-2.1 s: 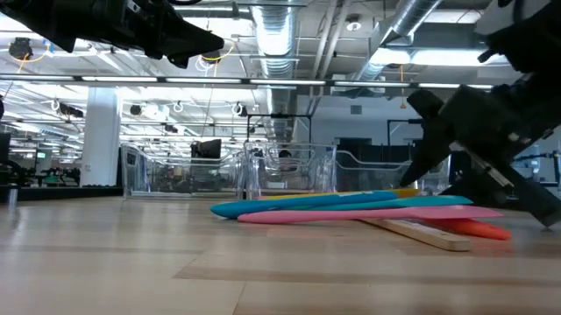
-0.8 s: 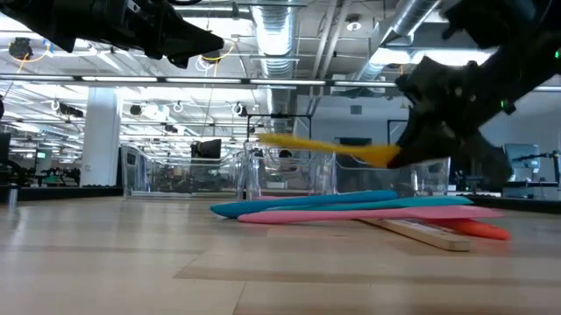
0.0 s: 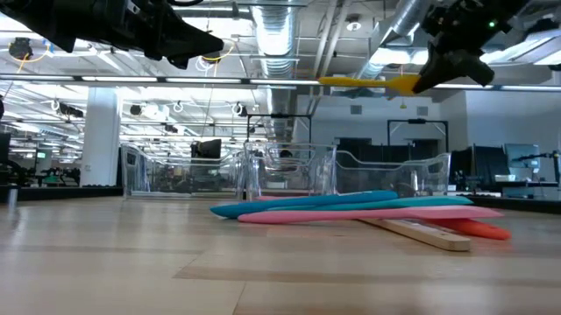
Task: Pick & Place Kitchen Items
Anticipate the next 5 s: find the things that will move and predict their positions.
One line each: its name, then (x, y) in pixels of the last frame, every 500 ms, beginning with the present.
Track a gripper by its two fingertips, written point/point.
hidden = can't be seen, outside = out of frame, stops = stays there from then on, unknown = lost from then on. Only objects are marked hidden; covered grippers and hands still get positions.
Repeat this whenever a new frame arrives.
yellow spatula: (375, 83) (389, 120) (394, 160) (383, 171) (388, 179) hidden hidden hidden hidden hidden hidden
robot's left gripper: (224, 46)/(224, 46) (223, 46)/(223, 46) (223, 46)/(223, 46) (223, 47)/(223, 47) (223, 47)/(223, 47) (223, 48)/(223, 48) (223, 49)/(223, 48) (223, 49)/(223, 49) (223, 49)/(223, 49) (221, 53)/(221, 53) (208, 83)/(208, 83)
robot's right gripper: (413, 90)/(413, 90) (424, 117)/(424, 116) (424, 152)/(424, 151) (410, 162)/(409, 161) (404, 155)/(400, 150) (412, 111)/(409, 107) (414, 69)/(414, 69) (393, 68)/(393, 68) (364, 103)/(364, 103) (353, 146)/(353, 146) (356, 174)/(344, 172)

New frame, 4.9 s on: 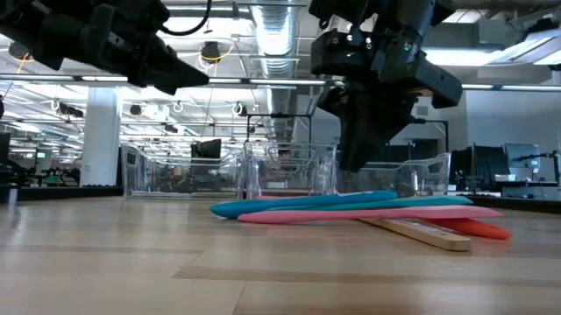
blue silicone spoon: (300, 203) (300, 203) (302, 202) (302, 202) (307, 201) (308, 196) (308, 196) (295, 167) (306, 108) (320, 46) (363, 67)
wooden-handled spatula: (396, 226) (396, 226) (396, 226) (396, 226) (402, 226) (408, 225) stops
robot's right gripper: (351, 170)/(343, 169) (357, 172)/(340, 171) (356, 196)/(344, 193) (356, 202)/(343, 199) (356, 213)/(348, 211) (353, 205)/(347, 203) (353, 204)/(347, 203) (340, 176)/(334, 176) (335, 138)/(331, 138) (344, 58)/(343, 59) (380, 76)/(381, 76)

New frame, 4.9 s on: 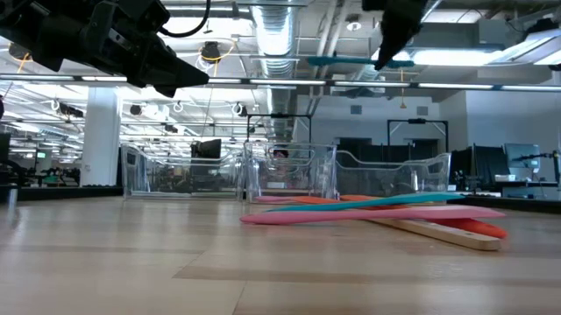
blue silicone spoon: (359, 61) (379, 103) (389, 146) (385, 170) (382, 190) (382, 196) stops
robot's right gripper: (377, 71)/(377, 71) (391, 109)/(392, 109) (400, 152)/(401, 151) (394, 181)/(395, 180) (398, 192)/(400, 190) (379, 147)/(383, 145) (384, 113)/(385, 114) (377, 82)/(375, 87) (361, 37)/(357, 46) (359, 25)/(355, 36) (344, 3)/(341, 16)

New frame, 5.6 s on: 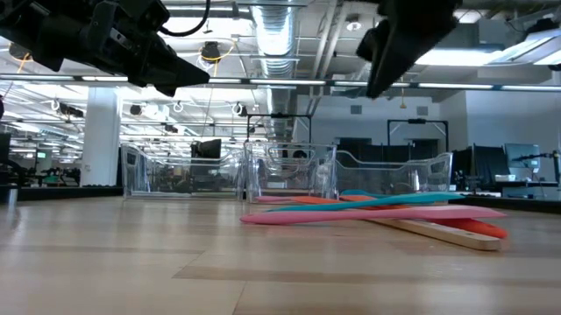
robot's right gripper: (377, 92)/(369, 99) (400, 182)/(389, 184) (365, 181)/(354, 183) (361, 203)/(353, 203) (370, 217)/(361, 216) (362, 215)/(354, 214) stops

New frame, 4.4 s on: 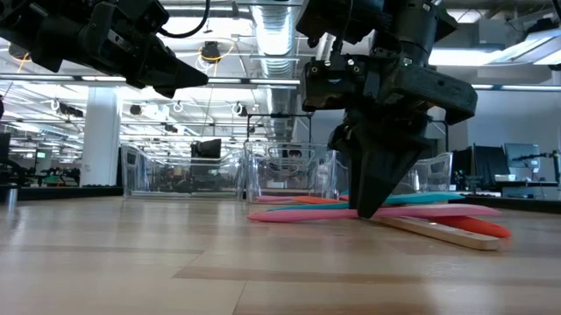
large pink spatula: (375, 213) (375, 213) (370, 212) (365, 206) (363, 171) (356, 97) (341, 68) (334, 64) (327, 60) (323, 57) (323, 57)
teal spatula: (368, 203) (368, 203) (366, 203) (362, 203) (352, 204) (359, 203) stops
robot's left gripper: (208, 82)/(208, 82) (209, 82)/(208, 82) (208, 82)/(208, 82) (208, 82)/(208, 81) (208, 82)/(208, 82) (208, 82)/(208, 82) (217, 46)/(217, 44) (257, 27)/(256, 17) (277, 40)/(279, 30) (299, 38)/(302, 27) (301, 38)/(303, 32)
robot's right gripper: (363, 215)/(355, 215) (361, 215)/(354, 214) (362, 225)/(355, 225) (359, 226)/(357, 226) (349, 177)/(349, 177) (339, 90)/(339, 90) (325, 61)/(325, 61) (320, 63)/(320, 63) (313, 56)/(313, 56) stops

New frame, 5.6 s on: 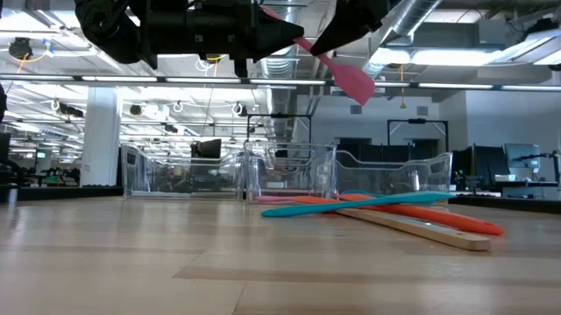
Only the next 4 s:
large pink spatula: (323, 58) (315, 75) (301, 82) (295, 100) (295, 132) (295, 164) (292, 171) (290, 179) (288, 185)
robot's left gripper: (302, 35)/(302, 35) (298, 49)/(298, 48) (287, 67)/(287, 67) (274, 72)/(274, 72) (284, 104)/(284, 104) (284, 136)/(285, 136) (281, 139)/(286, 134) (286, 120)/(294, 111) (284, 108)/(292, 100)
robot's right gripper: (311, 53)/(311, 53) (342, 37)/(340, 40) (393, 37)/(393, 38) (402, 65)/(402, 65) (416, 62)/(416, 62) (419, 72)/(419, 72) stops

